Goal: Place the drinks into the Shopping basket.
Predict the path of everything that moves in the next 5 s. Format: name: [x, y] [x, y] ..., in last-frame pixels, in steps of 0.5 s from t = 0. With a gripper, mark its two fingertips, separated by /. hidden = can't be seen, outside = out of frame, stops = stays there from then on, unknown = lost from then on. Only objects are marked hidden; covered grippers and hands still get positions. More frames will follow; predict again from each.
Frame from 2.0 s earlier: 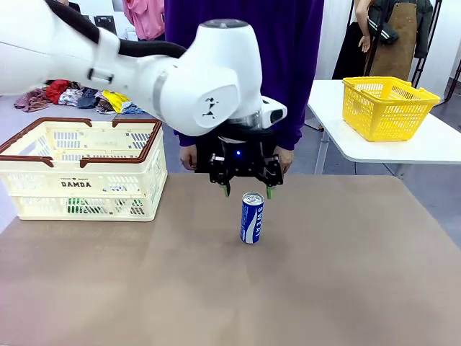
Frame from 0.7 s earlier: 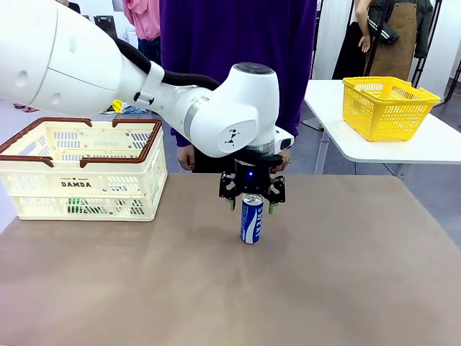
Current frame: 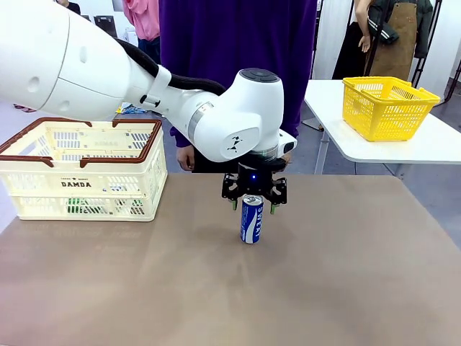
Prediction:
blue Pocari Sweat can: [251, 218] [251, 218] [246, 196] [241, 174] [239, 171] [234, 163] [185, 118] [122, 109] [115, 136] [120, 151] [125, 161]
robot's left gripper: [272, 213]/[238, 208] [264, 212]/[243, 209] [263, 212]/[243, 208] [255, 171]/[231, 170] [252, 162]/[227, 161] [248, 157]/[224, 157] [195, 103]/[174, 104] [123, 96]/[102, 97] [123, 132]/[103, 135] [139, 156]/[121, 159] [137, 156]/[119, 158]

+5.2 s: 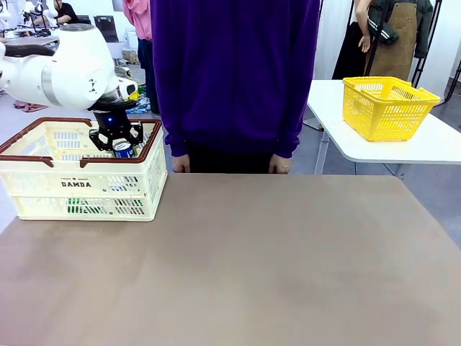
blue Pocari Sweat can: [128, 165] [127, 168] [127, 175] stops
robot's left gripper: [135, 156]/[117, 159] [135, 159]/[117, 162] [136, 167]/[118, 169] [139, 165]/[118, 168] [143, 158]/[113, 162] [129, 103]/[97, 112] [130, 55]/[101, 76] [74, 48]/[85, 91] [16, 102]/[45, 143] [14, 118]/[42, 157] [14, 118]/[41, 157]

